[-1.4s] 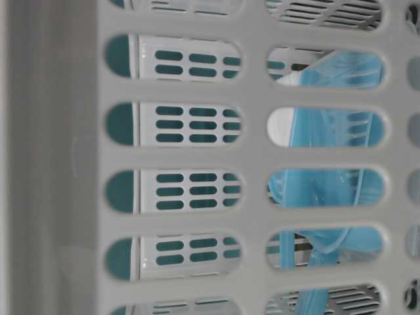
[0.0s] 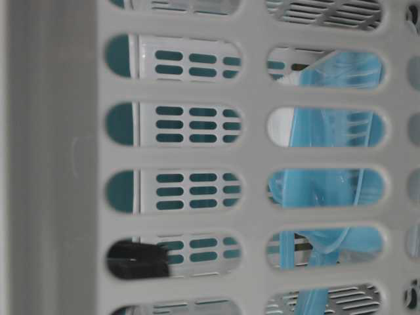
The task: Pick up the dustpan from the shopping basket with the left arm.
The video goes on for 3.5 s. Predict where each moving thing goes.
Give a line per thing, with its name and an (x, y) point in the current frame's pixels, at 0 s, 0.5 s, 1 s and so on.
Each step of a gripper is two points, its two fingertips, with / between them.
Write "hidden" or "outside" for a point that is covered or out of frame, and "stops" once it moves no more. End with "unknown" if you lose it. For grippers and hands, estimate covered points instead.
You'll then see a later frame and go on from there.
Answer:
blue plastic dustpan: (332, 164) (332, 164) (331, 165) (225, 155) hidden hidden hidden hidden
black robot gripper: (167, 249)/(171, 278) (279, 251)/(301, 289) (326, 268)/(341, 290) (224, 227)/(228, 242) outside outside outside outside

